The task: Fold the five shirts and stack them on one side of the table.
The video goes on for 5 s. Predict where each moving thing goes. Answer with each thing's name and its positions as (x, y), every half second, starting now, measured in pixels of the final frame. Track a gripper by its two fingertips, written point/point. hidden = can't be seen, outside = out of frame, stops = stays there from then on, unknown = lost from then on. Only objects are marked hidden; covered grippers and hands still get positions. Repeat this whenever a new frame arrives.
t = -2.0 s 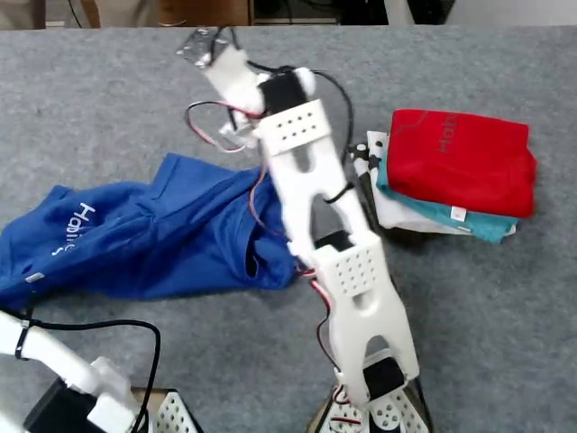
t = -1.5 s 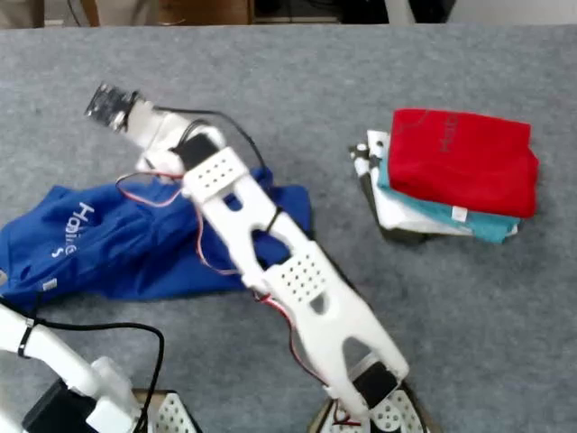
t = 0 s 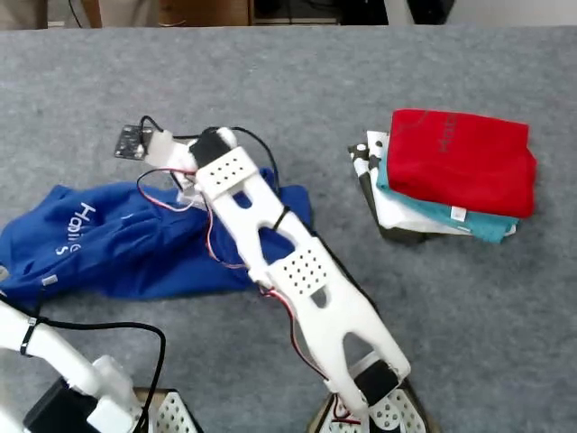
blue shirt with white logo: (160, 235) (171, 241) (173, 239) (175, 236) (175, 236) (175, 236) (180, 240) stops
left gripper: (5, 292)/(2, 285) (15, 290)/(12, 278) (18, 289)/(18, 272) stops
right gripper: (209, 213)/(215, 208) (256, 203)/(261, 200) (250, 169)/(258, 165) (244, 158)/(255, 153) (252, 179)/(261, 175) (261, 200)/(268, 197) (292, 220)/(298, 216) (289, 204)/(299, 199) (263, 179)/(278, 171) (248, 184)/(263, 176) (246, 180)/(260, 173)

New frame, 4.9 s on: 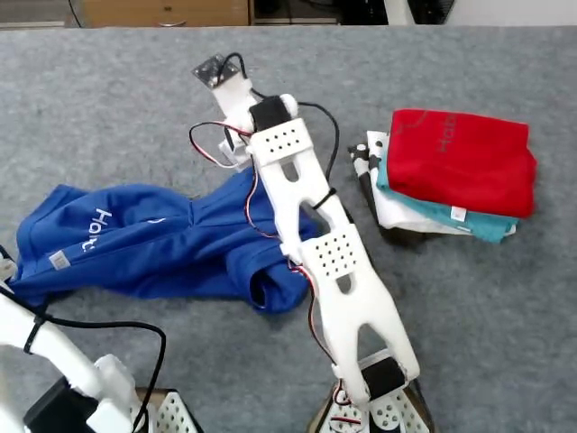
blue shirt with white logo: (180, 240) (180, 240) (180, 240) (179, 238) (175, 222) (204, 216) (271, 295) (253, 274) (188, 212) (165, 189) (162, 183)
right gripper: (245, 175)/(260, 168) (247, 202)/(261, 195) (249, 198)/(254, 195) (237, 176)/(242, 172) (226, 111)/(232, 108) (296, 70)/(309, 66) (451, 154)/(476, 151) (372, 79)/(403, 74) outside outside outside

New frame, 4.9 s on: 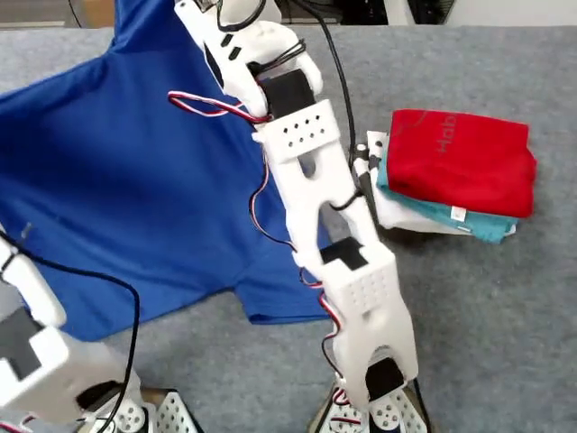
blue shirt with white logo: (160, 180) (166, 193) (185, 219) (189, 232) (189, 242) (188, 247) stops
left gripper: outside outside (14, 204)/(17, 199) (25, 227)/(28, 223) (38, 257)/(41, 252) (51, 290)/(55, 286) (52, 305)/(61, 290) (27, 296)/(41, 278) (38, 260)/(56, 244) (26, 264)/(41, 248) (14, 262)/(27, 245)
right gripper: outside (209, 4)/(215, 1) (260, 64)/(266, 60) (283, 145)/(289, 141) (300, 231)/(305, 227) (313, 282)/(318, 279) (310, 290)/(325, 280) (301, 283)/(317, 271) (261, 191)/(278, 180) (276, 178)/(292, 169) (288, 160)/(303, 153)

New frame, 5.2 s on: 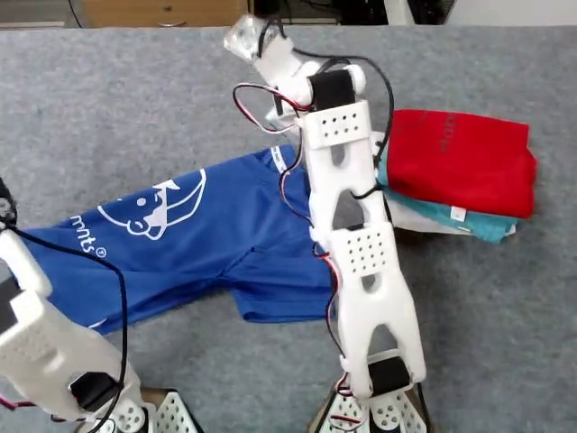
left gripper: (9, 253)/(23, 233) (25, 272)/(38, 253) (49, 298)/(59, 280) (48, 299)/(58, 282) (47, 300)/(57, 285) stops
right gripper: (288, 144)/(303, 137) (252, 211)/(267, 202) (252, 254)/(262, 246) (256, 265)/(266, 258) (261, 276)/(270, 269) (266, 284)/(274, 277) (269, 291)/(278, 284) (263, 289)/(272, 282) (255, 263)/(265, 256) (267, 272)/(275, 266) (278, 281)/(286, 276)

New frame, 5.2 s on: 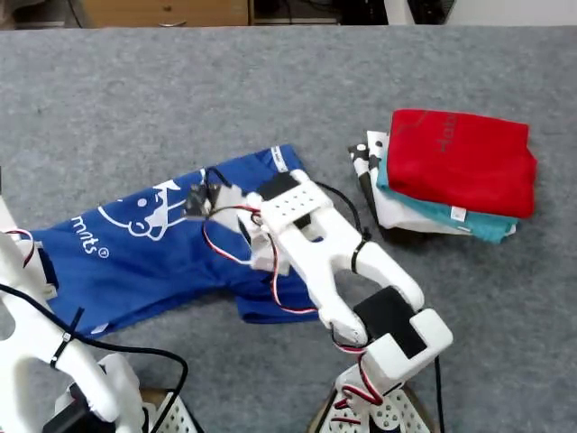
left gripper: (49, 303)/(58, 289) (48, 302)/(57, 287) (48, 302)/(57, 287) (48, 302)/(57, 287) (48, 302)/(57, 287) (48, 302)/(57, 287) (41, 290)/(51, 274) (24, 271)/(35, 254) (8, 268)/(15, 253) (6, 266)/(14, 251) (19, 261)/(29, 246)
right gripper: (283, 285)/(290, 280) (290, 305)/(297, 300) (279, 303)/(287, 297) (265, 307)/(273, 301) (286, 311)/(294, 305) (310, 313)/(317, 308) (300, 274)/(310, 268) (292, 210)/(302, 204) (294, 177)/(303, 172) (287, 167)/(296, 161) (294, 185)/(303, 180)

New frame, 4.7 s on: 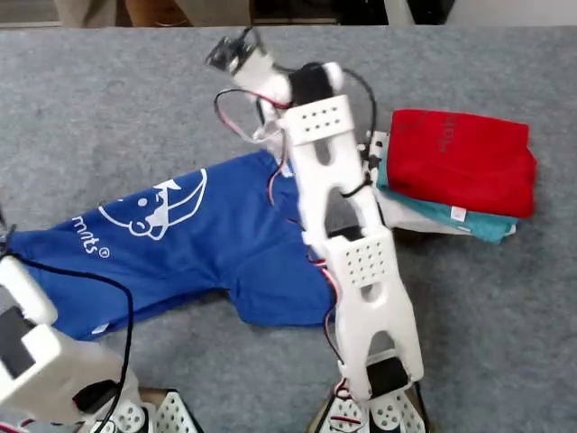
blue shirt with white logo: (181, 249) (182, 249) (175, 250) (175, 250) (175, 250) (175, 250) (175, 250) (173, 249) (163, 245) (158, 243) (158, 243)
left gripper: (9, 263)/(18, 247) (25, 260)/(36, 245) outside outside (22, 319)/(31, 307) (27, 319)/(35, 305) (21, 315)/(28, 302) stops
right gripper: (283, 166)/(292, 161) (301, 198)/(310, 193) (287, 177)/(296, 171) (303, 242)/(313, 233) (288, 334)/(294, 312) (290, 336)/(298, 312) (288, 324)/(292, 313) (282, 304)/(286, 299) (264, 263)/(267, 258) (249, 238)/(253, 233) (252, 233)/(261, 220)

